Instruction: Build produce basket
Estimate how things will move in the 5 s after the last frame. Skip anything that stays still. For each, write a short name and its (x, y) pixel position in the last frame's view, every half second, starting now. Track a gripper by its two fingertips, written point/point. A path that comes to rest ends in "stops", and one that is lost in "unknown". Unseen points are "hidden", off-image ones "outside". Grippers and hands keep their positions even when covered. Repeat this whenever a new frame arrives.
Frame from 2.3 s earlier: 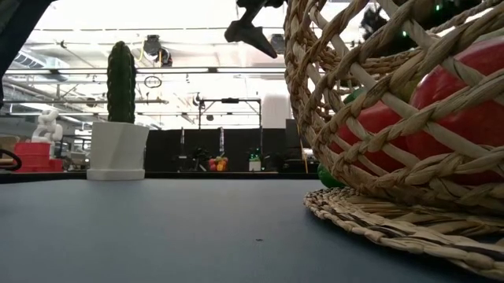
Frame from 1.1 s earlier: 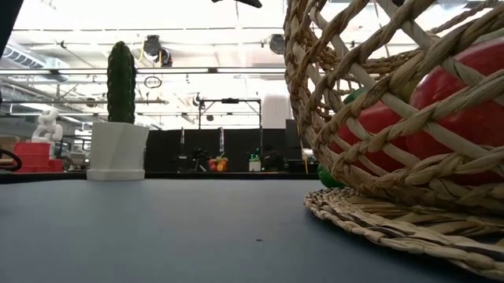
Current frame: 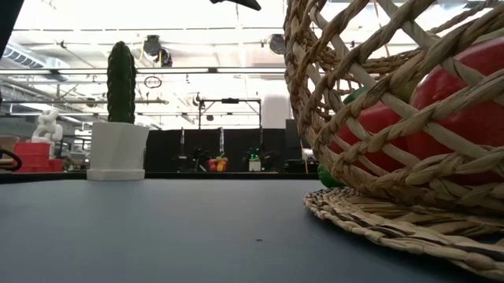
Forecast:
robot's right gripper: outside outside outside outside outside outside outside outside outside outside/(439, 5) outside

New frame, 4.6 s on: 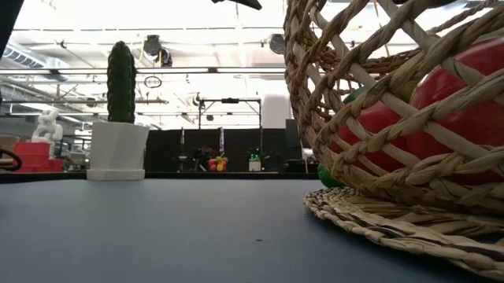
green lime: (336, 174) (336, 174) (336, 174) (336, 174) (336, 174) (336, 174) (336, 174) (336, 174) (336, 174) (338, 174) (325, 166)
robot's left gripper: (260, 10)/outside (260, 10)/outside (252, 18)/outside (259, 60)/(279, 40) (282, 95)/(285, 80) (288, 112)/(290, 104) (308, 143)/(312, 139) (316, 159)/(319, 161) (326, 174)/(333, 175) (328, 178)/(335, 180) (326, 180)/(333, 180)
robot's right gripper: outside/(441, 5) outside outside outside outside outside outside stops

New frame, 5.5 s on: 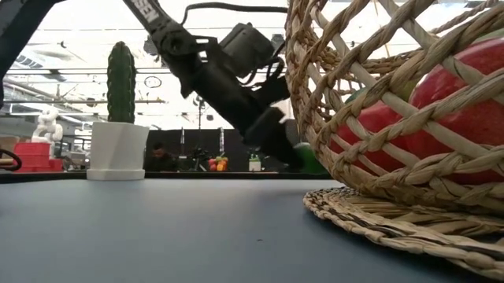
green lime: (313, 159) (300, 164) (286, 170) (280, 172) (275, 141) hidden hidden hidden hidden hidden hidden
robot's left gripper: (299, 161)/(304, 164) (265, 178)/(268, 180) (263, 176)/(269, 179) (272, 183)/(284, 185) (281, 161)/(290, 161) (263, 65)/(271, 54) outside outside outside outside outside

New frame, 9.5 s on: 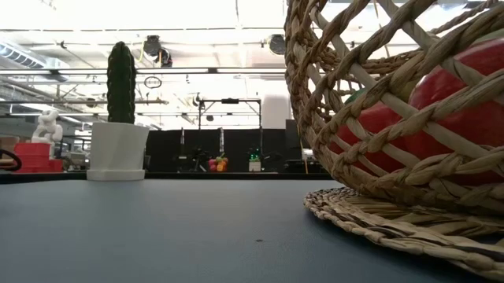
robot's left gripper: outside outside outside outside outside (379, 1)/outside outside outside outside outside outside

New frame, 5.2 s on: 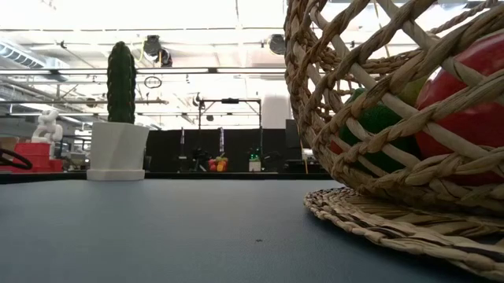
dark grapes with leaves: hidden hidden hidden hidden (1, 186) (6, 185) (14, 181) (20, 178) (28, 177) stops
robot's left gripper: outside outside outside outside outside outside outside outside outside/(14, 143) (11, 134)/(28, 131) outside/(14, 143)

